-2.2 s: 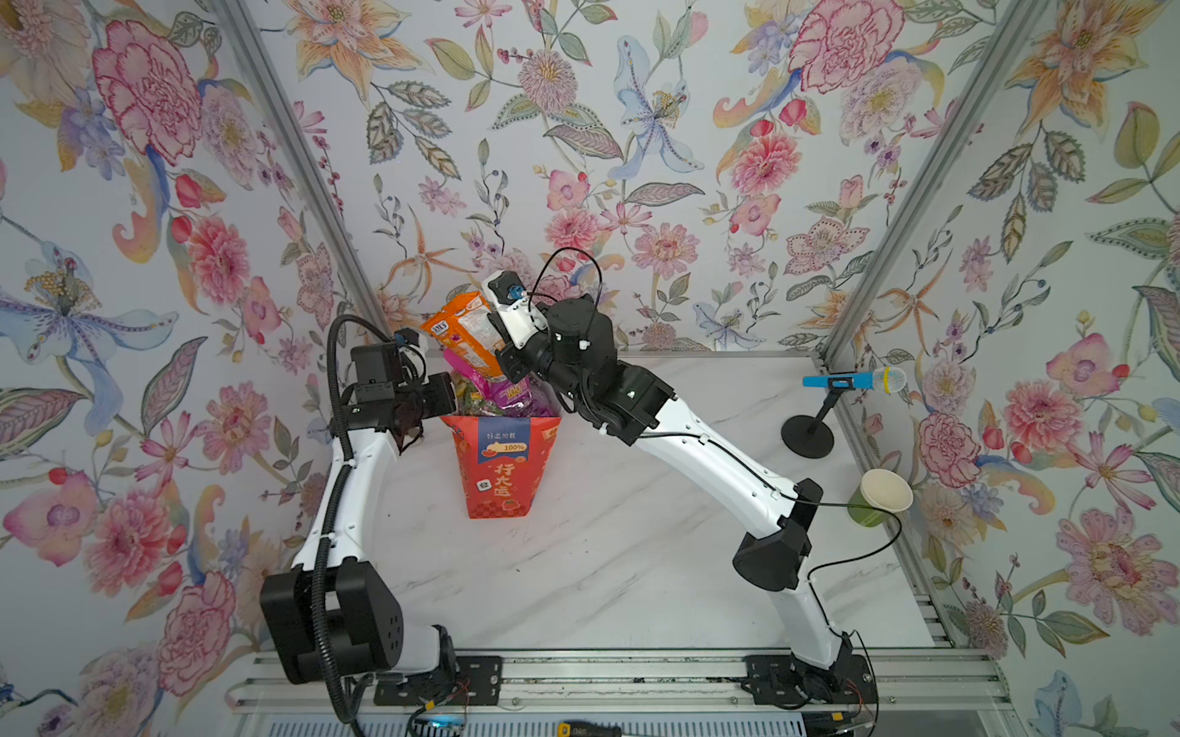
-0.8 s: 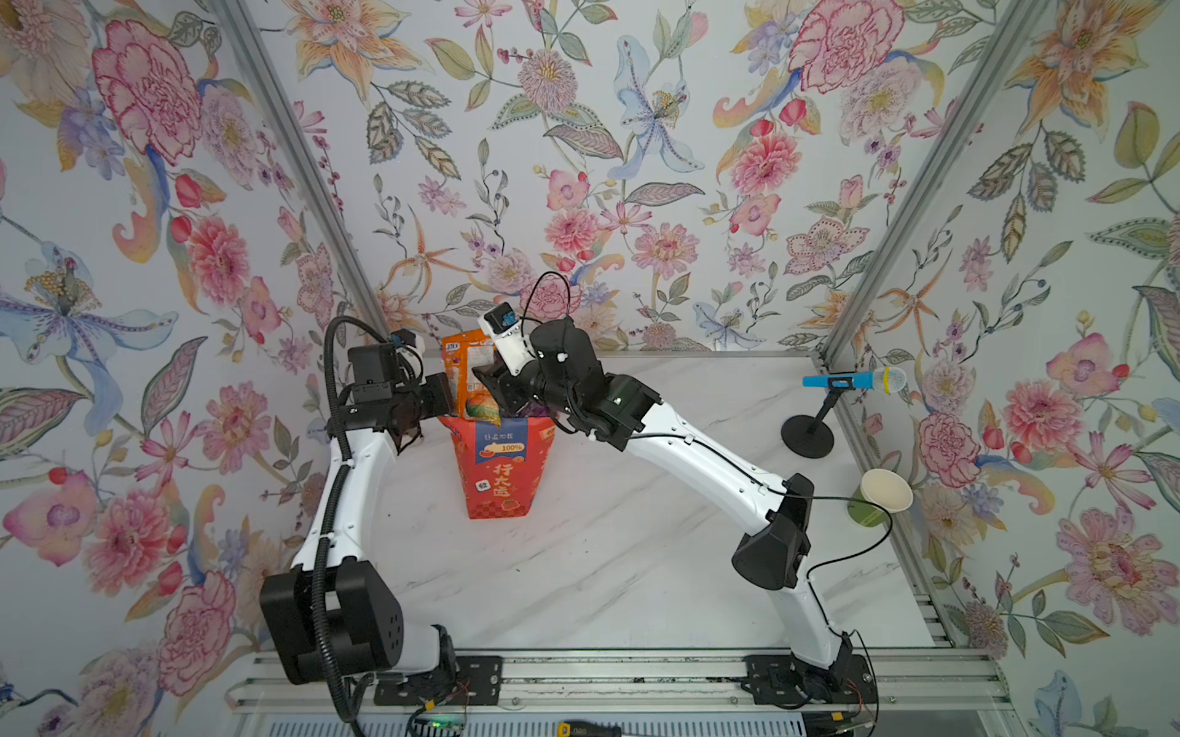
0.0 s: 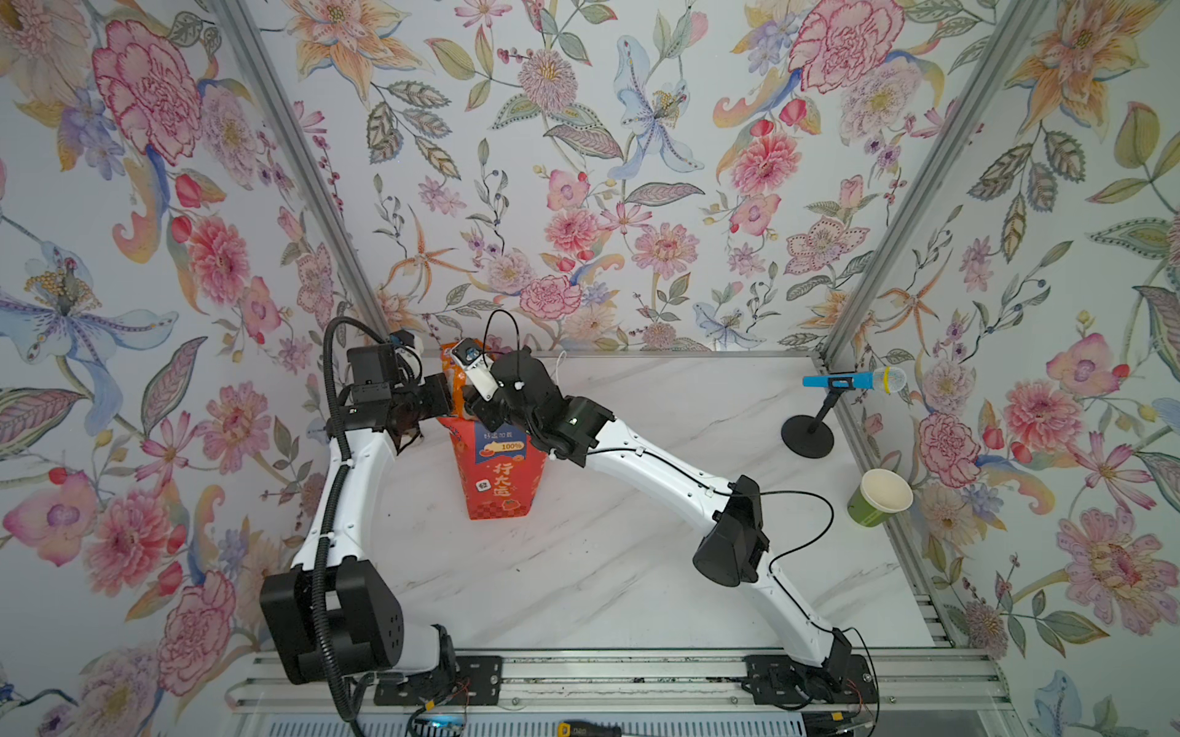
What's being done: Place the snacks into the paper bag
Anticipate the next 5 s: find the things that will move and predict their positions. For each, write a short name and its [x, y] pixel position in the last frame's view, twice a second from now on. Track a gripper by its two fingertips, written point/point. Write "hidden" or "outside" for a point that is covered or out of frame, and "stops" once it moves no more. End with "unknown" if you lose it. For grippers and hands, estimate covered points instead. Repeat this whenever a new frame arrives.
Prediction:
right gripper: [470, 409]/[483, 422] [466, 385]/[485, 405] [485, 427]/[502, 444] [480, 421]/[496, 437] [474, 415]/[491, 430] [463, 407]/[483, 424] [465, 404]/[483, 422] [467, 405]/[485, 422] [472, 376]/[489, 398] [465, 392]/[479, 413] [462, 397]/[477, 416]

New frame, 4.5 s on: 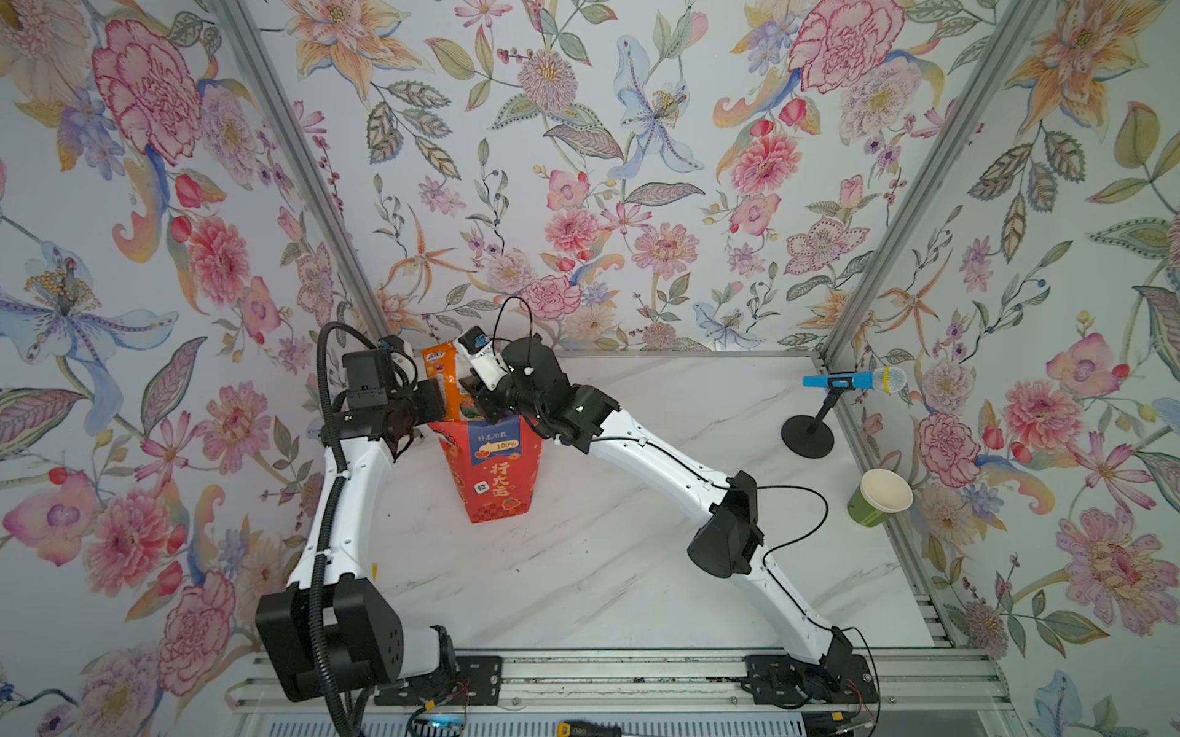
left gripper: [444, 407]/[444, 413] [444, 408]/[444, 414] [443, 409]/[443, 414] [442, 409]/[442, 415] [442, 409]/[442, 415] [442, 409]/[442, 415] [442, 409]/[442, 415] [440, 407]/[440, 412] [433, 393]/[438, 395] [424, 371]/[437, 370] [405, 360]/[420, 354]
right gripper: [465, 392]/[479, 413] [462, 397]/[477, 416] [459, 401]/[474, 420] [480, 409]/[496, 427] [483, 411]/[498, 428] [478, 409]/[495, 428] [488, 386]/[503, 408] [481, 392]/[497, 413] [475, 401]/[491, 420] [473, 405]/[489, 424] [462, 393]/[483, 415]

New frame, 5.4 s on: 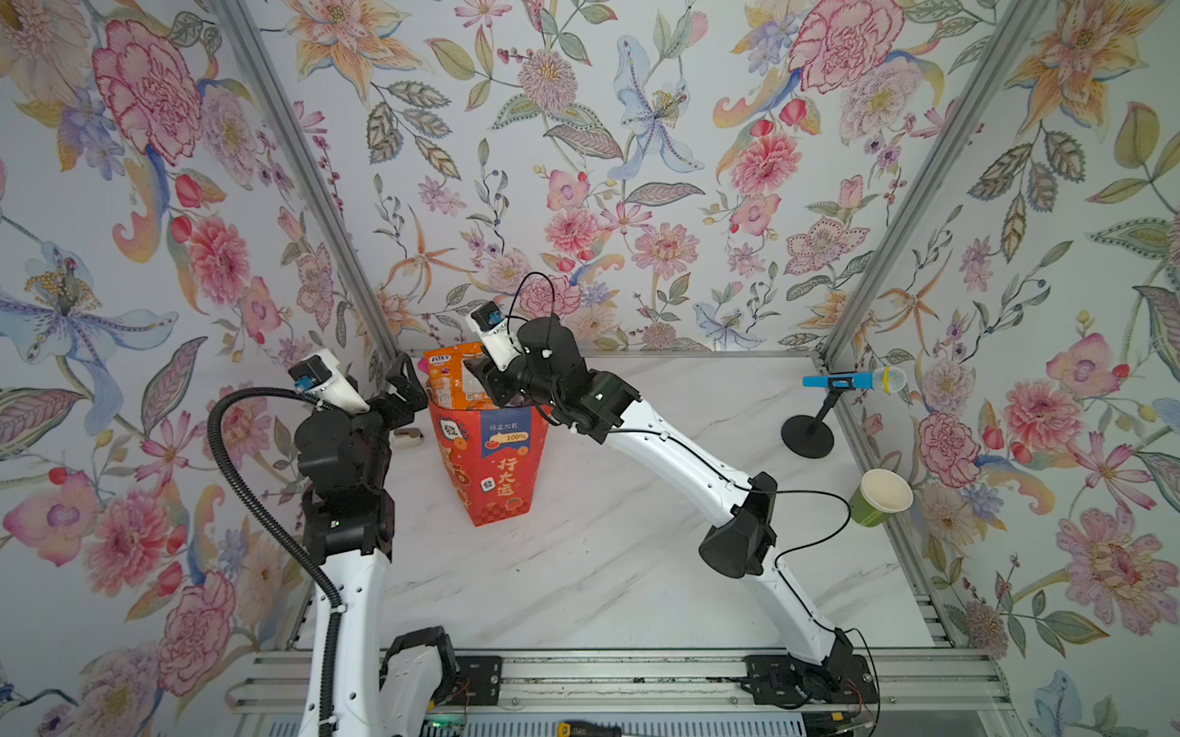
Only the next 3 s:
left gripper: [393, 361]/[407, 354] [389, 364]/[405, 355] [385, 376]/[399, 364] [379, 392]/[392, 375] [373, 396]/[384, 379] [385, 434]/[414, 429] [382, 467]/[415, 457]
right gripper: [465, 363]/[483, 387] [454, 401]/[473, 421] [448, 408]/[468, 430] [487, 384]/[508, 411] [594, 357]/[608, 383] [693, 403]/[698, 432] [727, 427]/[726, 458]

